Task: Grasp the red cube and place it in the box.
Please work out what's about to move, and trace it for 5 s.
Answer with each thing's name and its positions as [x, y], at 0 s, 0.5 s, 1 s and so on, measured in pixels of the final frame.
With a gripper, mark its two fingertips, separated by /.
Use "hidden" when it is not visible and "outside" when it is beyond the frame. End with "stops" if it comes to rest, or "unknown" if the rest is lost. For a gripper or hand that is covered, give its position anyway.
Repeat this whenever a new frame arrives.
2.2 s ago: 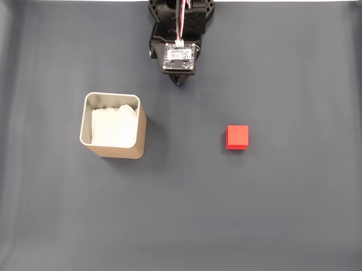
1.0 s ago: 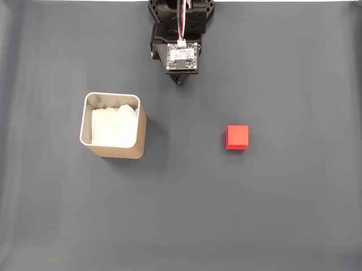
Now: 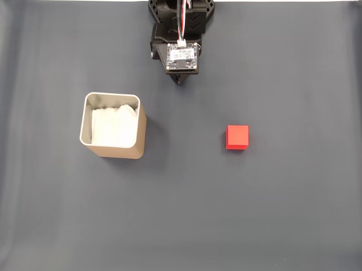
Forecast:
black robot gripper: [178, 84]/[180, 84] [178, 84]/[180, 84] [179, 84]/[181, 84] [179, 84]/[181, 84] [179, 84]/[181, 84] [179, 84]/[181, 84] [179, 84]/[181, 84] [179, 84]/[181, 84] [179, 87]/[181, 87] [179, 100]/[182, 100] [184, 104]/[188, 104]

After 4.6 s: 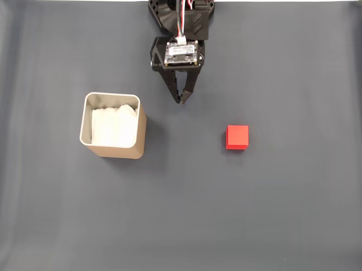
black robot gripper: [179, 103]/[183, 103] [186, 104]/[189, 104] [206, 97]/[210, 97] [223, 93]/[237, 89] [229, 100]/[264, 88] [231, 114]/[268, 101] [229, 122]/[267, 107] [227, 129]/[267, 116] [224, 134]/[266, 122] [222, 136]/[263, 125] [221, 137]/[262, 127]

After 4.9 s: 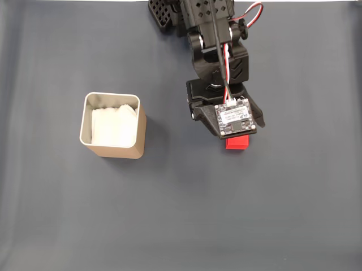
red cube: [237, 137] [237, 137] [237, 137] [237, 137] [232, 139] [227, 140] [225, 141] [225, 141] [225, 141] [222, 142] [220, 135]
black robot gripper: [222, 137]/[263, 126] [218, 138]/[259, 129] [214, 139]/[255, 131] [213, 139]/[252, 133] [212, 140]/[247, 134] [211, 140]/[243, 136] [210, 140]/[240, 136] [210, 140]/[238, 136] [210, 140]/[236, 135] [210, 142]/[233, 137] [208, 137]/[231, 131]

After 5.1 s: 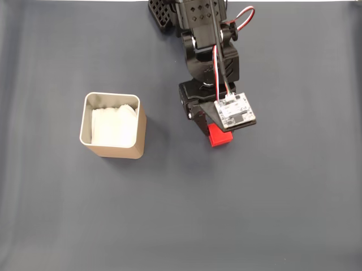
red cube: [220, 134] [222, 129] [205, 138] [176, 134] [146, 130] [121, 125] [123, 109] [110, 98] [97, 117] [87, 118] [83, 115]
beige box with white padding: [113, 125] [113, 125] [113, 125] [106, 124] [99, 122] [90, 120] stops
black robot gripper: [208, 135]/[231, 129] [209, 132]/[233, 125] [192, 139]/[218, 135] [163, 135]/[189, 134] [133, 130]/[161, 133] [108, 123]/[137, 130] [110, 107]/[139, 114] [96, 95]/[127, 104] [83, 112]/[114, 124] [73, 112]/[104, 125] [69, 109]/[100, 123]

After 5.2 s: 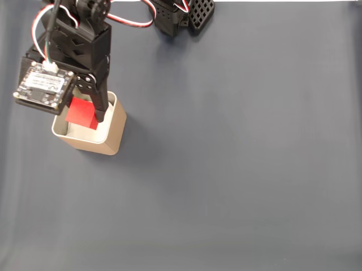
red cube: [83, 113] [74, 111] [76, 109] [81, 111] [96, 125] [94, 128] stops
black robot gripper: [69, 107]/[100, 121] [60, 103]/[91, 120] [62, 101]/[93, 118] [64, 100]/[99, 117] [66, 103]/[123, 124] [70, 105]/[132, 125] [101, 110]/[143, 123] [133, 115]/[154, 121] [161, 116]/[165, 117] [176, 103]/[180, 103] [177, 96]/[180, 96]

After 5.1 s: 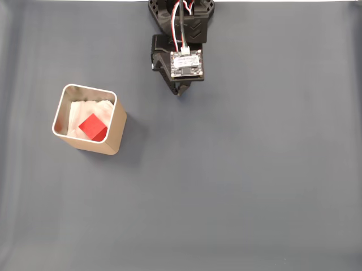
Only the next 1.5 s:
black robot gripper: [176, 95]/[179, 95] [176, 91]/[178, 92] [176, 87]/[178, 88] [175, 84]/[178, 84]

